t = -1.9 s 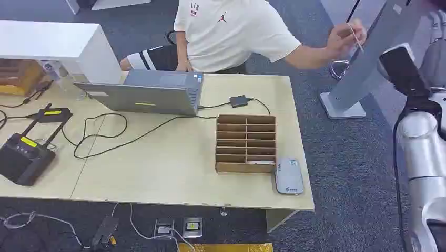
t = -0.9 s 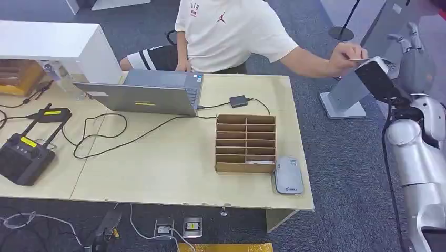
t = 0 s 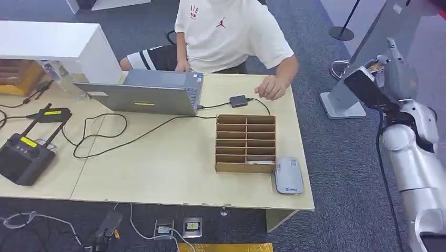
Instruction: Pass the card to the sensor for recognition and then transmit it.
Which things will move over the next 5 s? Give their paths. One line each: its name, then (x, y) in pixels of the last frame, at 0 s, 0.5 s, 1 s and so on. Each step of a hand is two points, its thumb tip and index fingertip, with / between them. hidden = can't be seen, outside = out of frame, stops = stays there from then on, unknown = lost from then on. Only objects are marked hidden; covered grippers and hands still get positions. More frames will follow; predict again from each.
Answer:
printed ID card: (373, 68) (349, 99) (326, 130) (307, 150) (295, 159) (290, 164) (291, 164) (296, 162) (319, 148) (337, 111) (333, 81)
right robot hand: (375, 69)/(376, 61) (350, 100)/(352, 92) (326, 132)/(328, 123) (306, 152)/(309, 144) (295, 162)/(297, 154) (289, 166)/(291, 159) (290, 166)/(292, 159) (295, 163)/(297, 156) (318, 149)/(320, 141) (337, 113)/(337, 104) (332, 84)/(332, 74)
human hand on the right: (256, 90)/(261, 95) (253, 98)/(258, 102) (250, 105)/(254, 109) (249, 104)/(258, 103) (242, 96)/(245, 100) (241, 95)/(246, 100) (242, 94)/(245, 98) (247, 90)/(252, 97) (263, 94)/(270, 101) (286, 104)/(292, 111) (325, 81)/(332, 75)

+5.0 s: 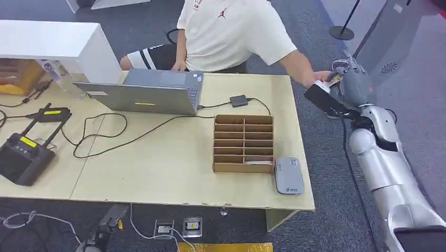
printed ID card: (333, 81) (283, 90) (226, 87) stops
right robot hand: (332, 84)/(332, 74) (317, 99)/(319, 77) (317, 102)/(324, 66) (302, 122)/(313, 76) (291, 142)/(303, 90) (284, 158)/(288, 110) (272, 170)/(273, 126) (265, 174)/(266, 133) (262, 173)/(264, 134) (259, 171)/(261, 134) (258, 170)/(260, 136)
human hand on the right: (325, 81)/(332, 75) (278, 89)/(284, 90) (231, 79)/(232, 85) (230, 79)/(233, 84) (229, 78)/(232, 82) stops

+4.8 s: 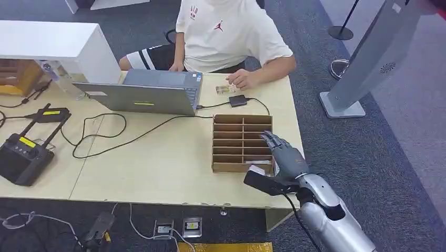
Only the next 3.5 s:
white card: (258, 162) (258, 162) (258, 162) (258, 162) (257, 162) (268, 146) (306, 84) (314, 65)
right robot hand: (259, 170)/(261, 135) (258, 170)/(260, 136) (257, 169)/(259, 138) (259, 166)/(262, 153) (261, 164)/(259, 157) (272, 148)/(269, 142) (310, 86)/(308, 79) (318, 69)/(314, 61)
human hand on the right: (226, 78)/(230, 84) (226, 78)/(230, 84) (226, 78)/(230, 84) (226, 78)/(230, 84) (226, 78)/(230, 84) (232, 76)/(235, 82) (260, 75)/(263, 80) (302, 79)/(309, 74)

